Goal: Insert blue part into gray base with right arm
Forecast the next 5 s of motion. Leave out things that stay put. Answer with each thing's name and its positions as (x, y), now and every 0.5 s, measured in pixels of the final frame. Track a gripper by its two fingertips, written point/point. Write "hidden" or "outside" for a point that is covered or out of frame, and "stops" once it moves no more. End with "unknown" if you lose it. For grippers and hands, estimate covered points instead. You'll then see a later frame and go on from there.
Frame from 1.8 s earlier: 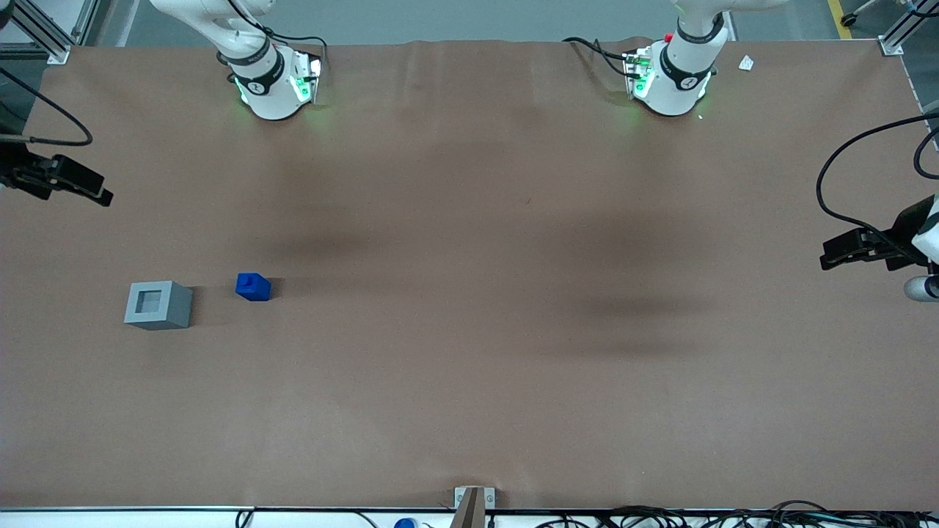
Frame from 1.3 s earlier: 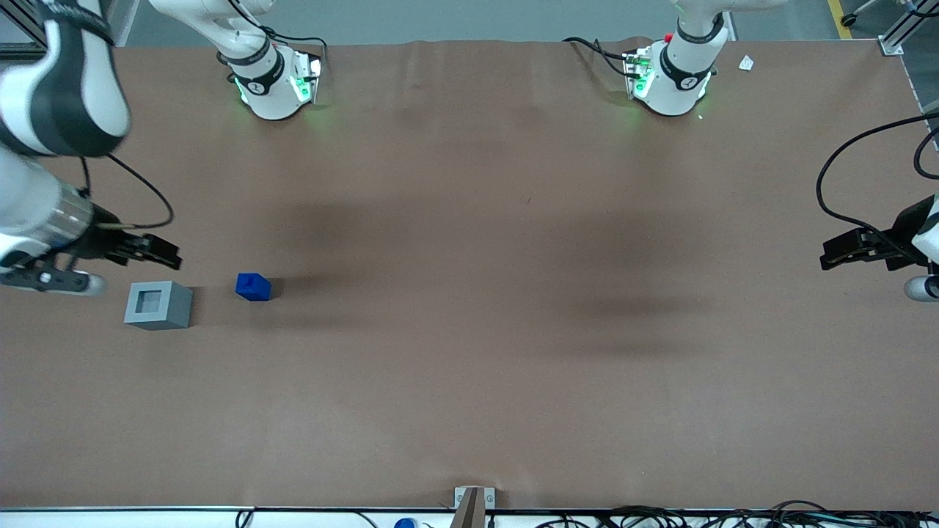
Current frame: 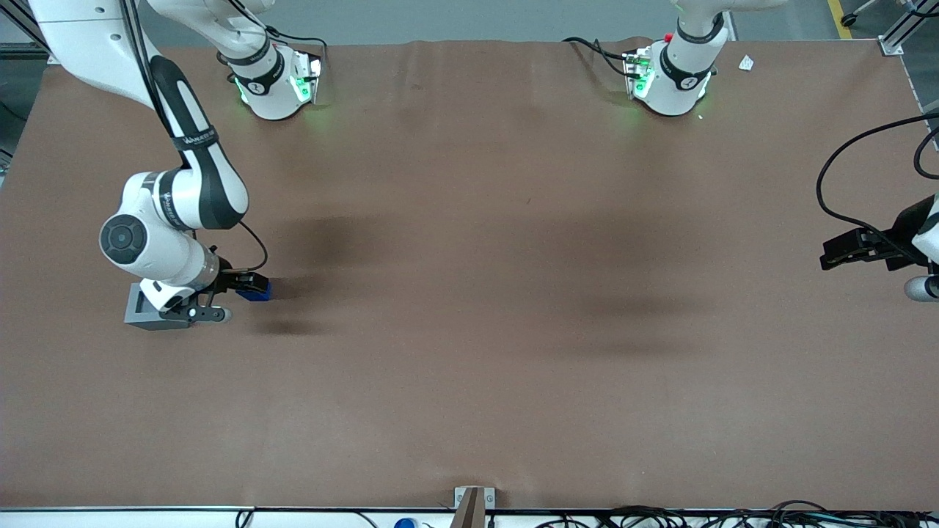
blue block part: (252, 286) (252, 286) (253, 286) (251, 286) (227, 288) (174, 291) (124, 286) (118, 289) (117, 293) (122, 295) (131, 296)
gripper: (228, 289)/(264, 290) (229, 290)/(264, 290) (239, 293)/(266, 294) (243, 293)/(264, 293) (209, 295)/(230, 297) (157, 298)/(179, 301) (104, 294)/(126, 296) (98, 296)/(120, 299) (95, 299)/(117, 302) (104, 302)/(125, 304) (115, 303)/(137, 304)

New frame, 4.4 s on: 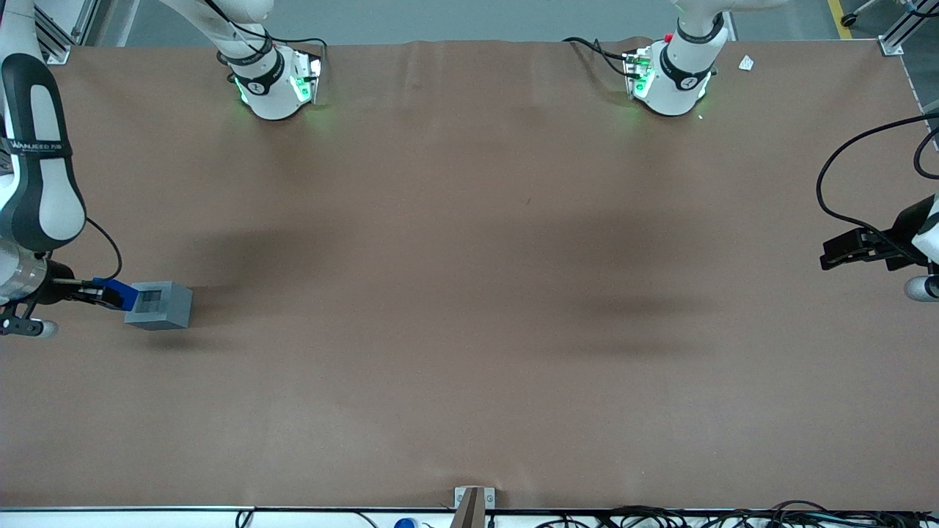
blue block part: (119, 295) (130, 296) (135, 296) (138, 297) stops
gripper: (99, 301)/(121, 304) (114, 303)/(136, 304) (117, 303)/(139, 303) (122, 306)/(144, 305) (123, 306)/(145, 306) (126, 306)/(147, 305) (127, 306)/(148, 305) (125, 307)/(146, 307) (125, 309)/(146, 308) (125, 308)/(147, 307) (133, 304)/(154, 304)

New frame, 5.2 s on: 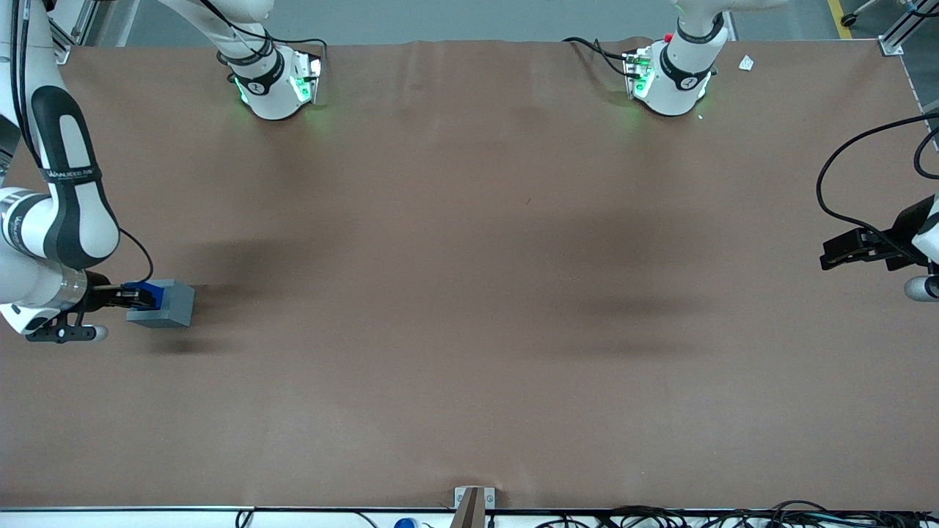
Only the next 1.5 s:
gripper: (132, 304)/(154, 304) (107, 307)/(147, 306) (62, 280)/(109, 284) (52, 248)/(105, 252)

